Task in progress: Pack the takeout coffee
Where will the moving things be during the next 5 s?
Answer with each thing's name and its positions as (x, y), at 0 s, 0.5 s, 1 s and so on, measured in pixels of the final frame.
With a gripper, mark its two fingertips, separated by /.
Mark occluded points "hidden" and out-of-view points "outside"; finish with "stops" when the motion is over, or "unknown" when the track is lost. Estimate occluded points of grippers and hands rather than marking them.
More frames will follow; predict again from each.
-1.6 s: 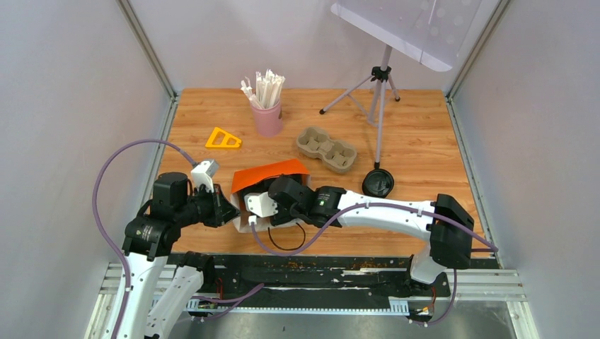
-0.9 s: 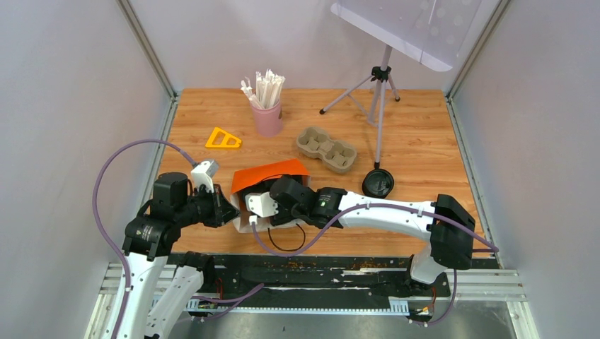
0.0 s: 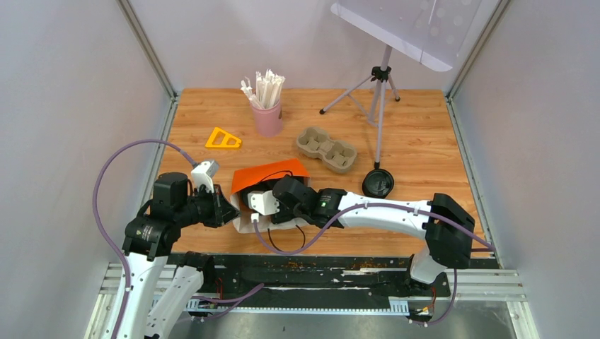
robot's right gripper: (289, 199)/(288, 176) (289, 199)/(288, 176) (289, 198)/(288, 175) (289, 197)/(288, 175) (289, 198)/(289, 174) (290, 202)/(289, 175) (291, 205)/(289, 175) (296, 210)/(292, 181) (294, 210)/(291, 182) (287, 203)/(286, 181) (283, 190)/(286, 164)

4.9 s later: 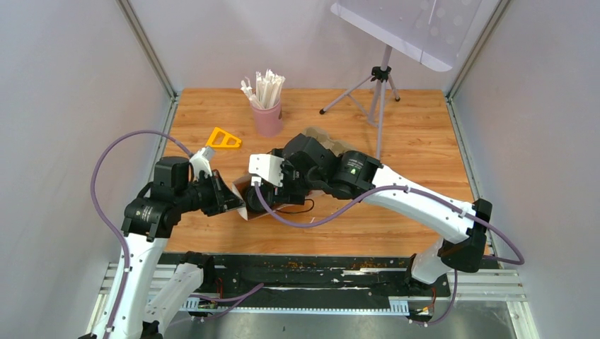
orange paper bag: (277, 192) (276, 189) (270, 185) (265, 177) (261, 176) stops
black-lidded coffee cup: hidden (290, 185) (288, 182) (280, 174) (276, 173) stops
robot's left gripper: (244, 203)/(244, 203) (243, 201)/(243, 201) (241, 195)/(241, 195) (237, 189)/(238, 188) (216, 182)/(230, 173) (190, 135)/(220, 125) (221, 84)/(245, 76) (228, 77)/(237, 73) (235, 75)/(243, 71) (239, 79)/(244, 76) (240, 80)/(245, 77)
robot's right gripper: (283, 192)/(286, 167) (281, 168)/(290, 142) (292, 162)/(306, 138) (304, 156)/(321, 136) (306, 160)/(325, 139) (306, 166)/(330, 141) (321, 172)/(345, 145) (322, 175)/(346, 150) (320, 174)/(344, 150) (321, 172)/(346, 148) (324, 171)/(349, 146)

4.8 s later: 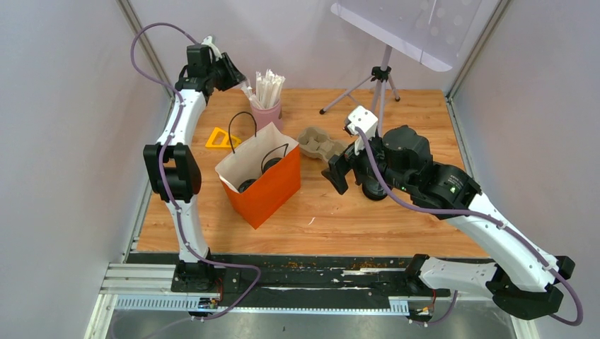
white wrapped straw: (255, 102) (255, 102) (251, 97) (232, 86) (205, 93) (199, 152) (199, 163) (213, 165) (212, 157) (214, 156) (221, 155)
robot's left gripper: (240, 80)/(245, 77) (243, 80)/(244, 80) (239, 69)/(239, 69) (216, 47)/(216, 47) (178, 62)/(178, 62) (185, 128)/(185, 128) (182, 138)/(182, 138) (201, 132)/(201, 132) (198, 120)/(198, 120) (193, 121)/(193, 121) (207, 123)/(207, 123)
robot's right gripper: (323, 172)/(348, 147) (324, 171)/(349, 146) (324, 169)/(349, 145) (326, 166)/(353, 142) (326, 162)/(353, 137) (325, 159)/(352, 134) (327, 156)/(355, 132) (332, 157)/(361, 133) (335, 162)/(364, 138) (335, 162)/(363, 138) (341, 164)/(371, 140)

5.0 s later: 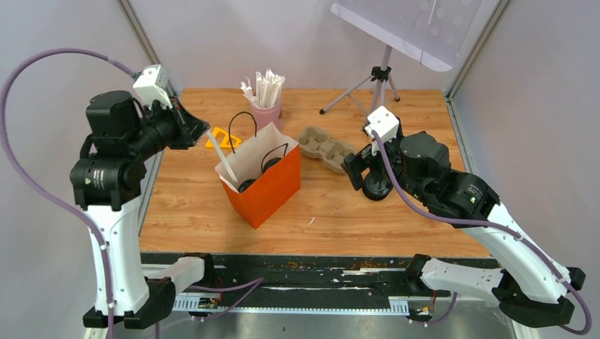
white wrapped straw: (221, 155) (250, 152) (263, 152) stops
white wrapped straw: (257, 106) (257, 106) (257, 106) (257, 106) (257, 106) (257, 106) (258, 106) (257, 105) (254, 100) (251, 94) (235, 100)
robot's left gripper: (208, 124)/(208, 124) (236, 124)/(241, 124) (207, 95)/(239, 94) (209, 92)/(231, 86) (237, 82)/(248, 79) (244, 79)/(251, 77) (245, 84)/(252, 83) (248, 86)/(254, 85) (251, 87)/(251, 87) (246, 78)/(246, 78) (227, 51)/(227, 51)

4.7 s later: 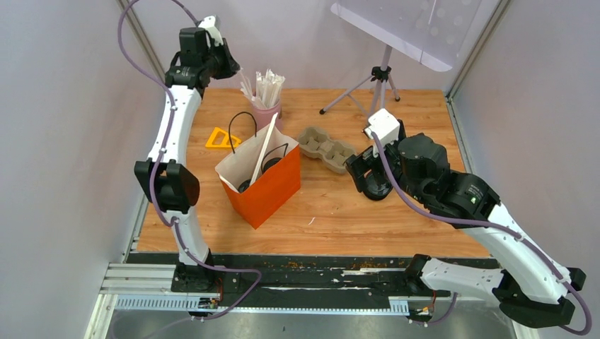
white wrapped straw: (249, 92) (222, 108) (194, 125) (215, 142) (238, 160) (220, 147) (221, 152) (227, 165) (242, 167) (269, 164) (271, 165)
robot's left gripper: (240, 66)/(240, 66) (210, 47)/(210, 47) (189, 94)/(189, 94) (216, 125)/(216, 125) (225, 131)/(225, 131) (211, 113)/(211, 113) (216, 124)/(216, 124) (214, 139)/(214, 139) (235, 136)/(235, 136) (252, 107)/(264, 107) (274, 100)/(283, 101)
robot's right gripper: (347, 166)/(377, 144) (334, 164)/(363, 141) (332, 159)/(361, 137) (342, 159)/(372, 137) (347, 163)/(378, 141) stops

